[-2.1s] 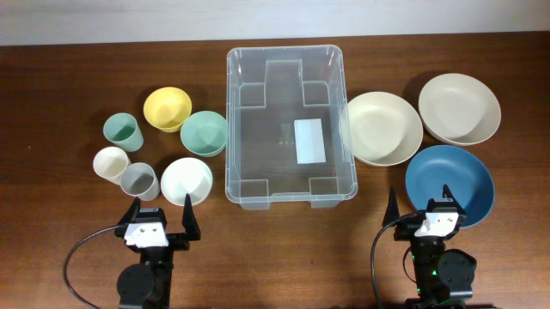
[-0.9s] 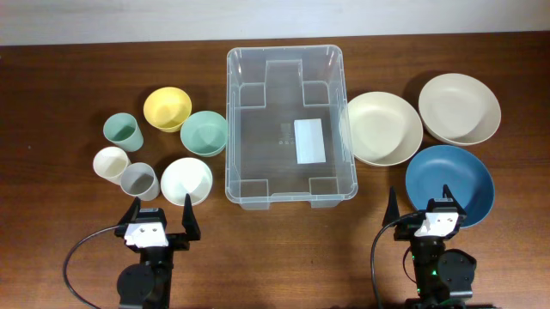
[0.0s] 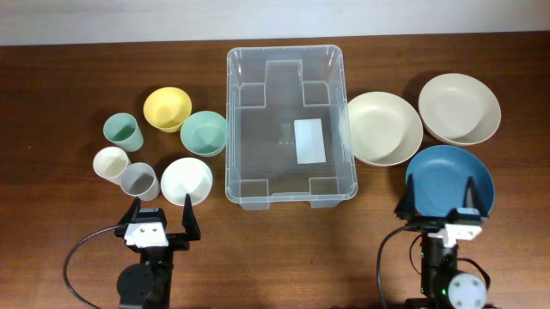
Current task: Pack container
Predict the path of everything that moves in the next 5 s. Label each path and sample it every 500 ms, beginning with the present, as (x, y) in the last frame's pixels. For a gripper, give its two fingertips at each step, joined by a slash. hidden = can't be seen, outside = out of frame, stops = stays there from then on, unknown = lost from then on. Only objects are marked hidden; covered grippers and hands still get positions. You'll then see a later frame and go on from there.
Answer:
large blue bowl: (449, 186) (449, 186) (449, 186) (449, 186) (449, 186) (449, 186) (450, 187) (453, 192) (455, 195) stops
robot's right gripper: (414, 174)/(467, 178) (449, 175)/(509, 188) (456, 116)/(521, 127) (426, 60)/(479, 53) (399, 88)/(441, 81) (401, 112)/(435, 118) (403, 127)/(431, 135) (398, 138)/(424, 145) (398, 137)/(418, 143) (400, 138)/(413, 142) (406, 139)/(406, 139)

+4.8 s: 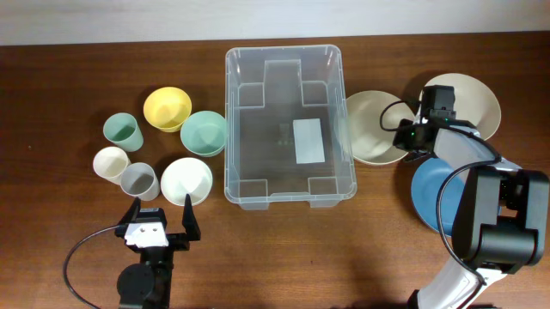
large cream bowl: (378, 128) (377, 127) (389, 124) (405, 100) (356, 94) (308, 87) (281, 91) (279, 97) (278, 104) (283, 115) (290, 114)
robot's right gripper: (405, 140)/(409, 141) (407, 138)/(407, 139) (432, 124)/(432, 124) (449, 99)/(449, 99) (450, 69)/(450, 69) (348, 64)/(348, 64) (308, 70)/(308, 70) (313, 74)/(313, 74) (310, 79)/(311, 79) (301, 81)/(316, 75) (300, 78)/(314, 72)

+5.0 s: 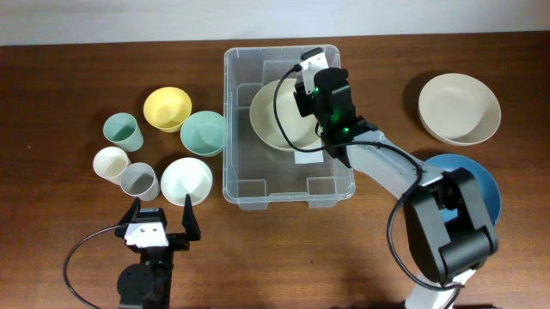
large beige bowl: (460, 109) (460, 109) (460, 109) (460, 109) (460, 109) (460, 109) (452, 115) (448, 91) (361, 53) (306, 81) (290, 92)
robot's right gripper: (300, 78)/(314, 72) (337, 71)/(347, 69) (475, 80)/(495, 90) (520, 115)/(544, 136) (483, 131)/(501, 147) (477, 133)/(487, 142) (481, 136)/(481, 136) (482, 99)/(482, 99) (398, 37)/(398, 37) (328, 66)/(328, 66) (323, 72)/(323, 72)

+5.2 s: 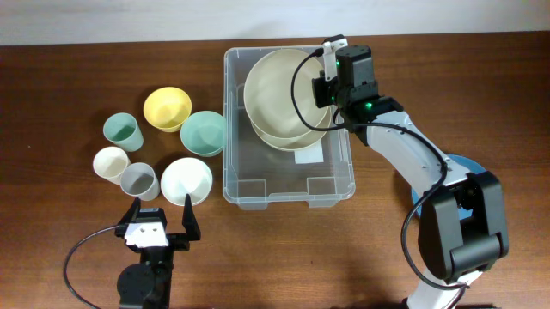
large beige bowl: (290, 94) (290, 109) stops
large blue bowl: (455, 196) (455, 196) (455, 196) (455, 196) (455, 196) (455, 196) (456, 194) (457, 188) (457, 155) (450, 129) (425, 77)
robot's right gripper: (321, 73)/(321, 73) (304, 79)/(328, 71) (356, 92)/(387, 88) (442, 136)/(466, 142) (433, 161)/(460, 173) (405, 169)/(430, 179) (402, 178)/(418, 185) (413, 176)/(414, 176) (415, 140)/(415, 140) (408, 120)/(408, 120) (378, 90)/(378, 90)

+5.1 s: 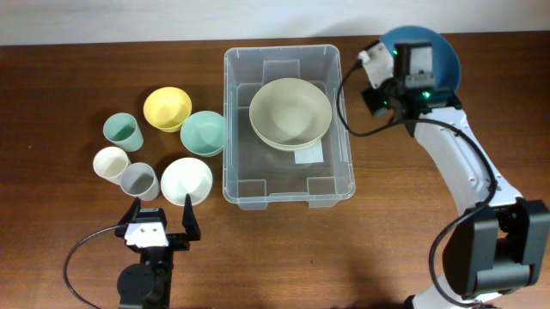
large blue bowl: (418, 64) (377, 70) (335, 77) (293, 84) (292, 94) (292, 103) (291, 111) stops
robot's left gripper: (139, 198)/(186, 195) (139, 198)/(186, 195) (139, 198)/(186, 195) (139, 198)/(186, 195) (139, 198)/(186, 195) (139, 198)/(186, 195) (139, 198)/(186, 195) (139, 198)/(186, 195) (139, 198)/(186, 195) (117, 190)/(170, 183) (71, 157)/(136, 147)
robot's right gripper: (370, 82)/(370, 82) (304, 85)/(304, 85) (274, 110)/(274, 110) (267, 121)/(267, 121) (263, 128)/(269, 113) (287, 89)/(303, 73) (436, 77)/(483, 79) (494, 88)/(542, 101) stops

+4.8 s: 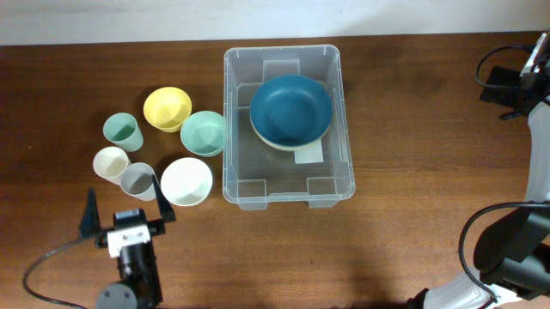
green cup: (123, 132) (123, 132) hidden (123, 132) (123, 132) (123, 132) (123, 132) (124, 132) (118, 123) (116, 103) (157, 74)
robot's left gripper: (92, 185)/(150, 173) (76, 96)/(138, 99) (113, 75)/(164, 87) (53, 96)/(103, 81) (84, 121)/(109, 111) (92, 131)/(114, 122) (98, 139)/(120, 130) (106, 133)/(113, 130) (105, 130)/(105, 130) (87, 106)/(87, 106) (174, 74)/(174, 74)

